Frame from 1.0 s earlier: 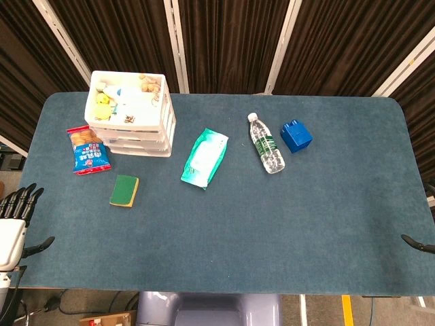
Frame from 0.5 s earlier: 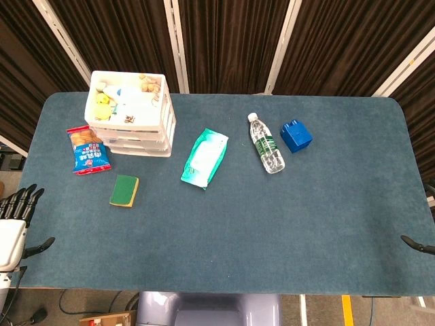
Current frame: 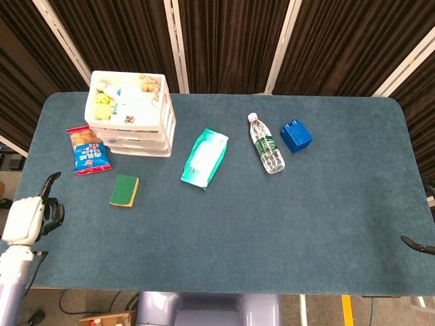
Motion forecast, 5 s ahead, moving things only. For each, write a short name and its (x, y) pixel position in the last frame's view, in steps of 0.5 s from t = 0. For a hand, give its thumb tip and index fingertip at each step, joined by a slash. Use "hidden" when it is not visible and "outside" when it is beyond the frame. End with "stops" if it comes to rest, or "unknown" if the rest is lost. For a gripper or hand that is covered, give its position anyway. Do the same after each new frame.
clear plastic drawer: (135, 126) (135, 126) (135, 126) (135, 126) (135, 126) (135, 126) (136, 127) (134, 132) (135, 140) stops
left robot hand: (62, 205)/(61, 173) (94, 176)/(94, 153) (121, 165)/(123, 148) (130, 163)/(132, 147) (137, 160)/(139, 146) (143, 159)/(145, 145) (144, 160)/(148, 147) (143, 168)/(148, 155) (137, 178)/(145, 166) (127, 175)/(137, 162) (121, 169)/(128, 157)

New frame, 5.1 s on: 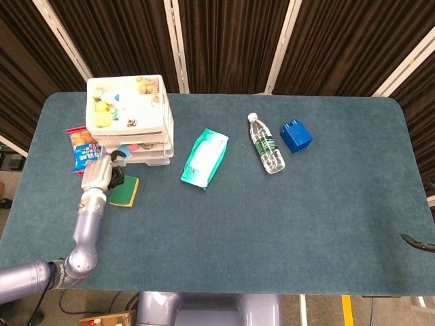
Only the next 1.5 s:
clear plastic drawer: (135, 140) (135, 142) (136, 150) (137, 158)
left robot hand: (120, 168)/(126, 156) (122, 169)/(128, 160) (124, 177)/(131, 171) (124, 184)/(132, 175)

